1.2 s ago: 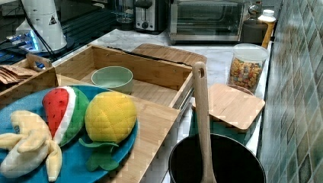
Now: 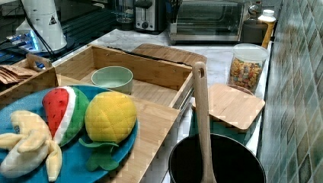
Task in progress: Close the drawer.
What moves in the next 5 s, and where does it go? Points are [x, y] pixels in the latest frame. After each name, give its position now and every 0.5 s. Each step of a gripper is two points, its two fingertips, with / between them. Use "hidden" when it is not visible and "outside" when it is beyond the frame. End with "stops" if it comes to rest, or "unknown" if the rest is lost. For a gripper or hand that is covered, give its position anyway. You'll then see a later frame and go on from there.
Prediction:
wooden drawer with black handle: [128, 79] [128, 79] [128, 79] [128, 79] [128, 79] [128, 79] [126, 81] [123, 84] [110, 97] [96, 114] [87, 123]
light green bowl: [112, 81] [112, 81] [112, 81] [112, 81] [112, 81] [112, 81] [109, 83] [106, 85] hidden hidden hidden
black robot gripper: [172, 23]/[175, 21] [170, 28]/[173, 27] [168, 34]/[171, 32] [165, 40]/[168, 38] [159, 49]/[162, 47] [154, 58]/[156, 56] [149, 62]/[152, 60] [145, 66]/[148, 64] [134, 77]/[137, 74] [122, 89]/[125, 87] [118, 98]/[121, 95]

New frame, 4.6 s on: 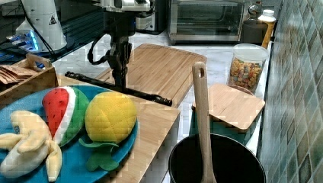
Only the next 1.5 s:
wooden drawer with black handle: [93, 117] [87, 123] stops

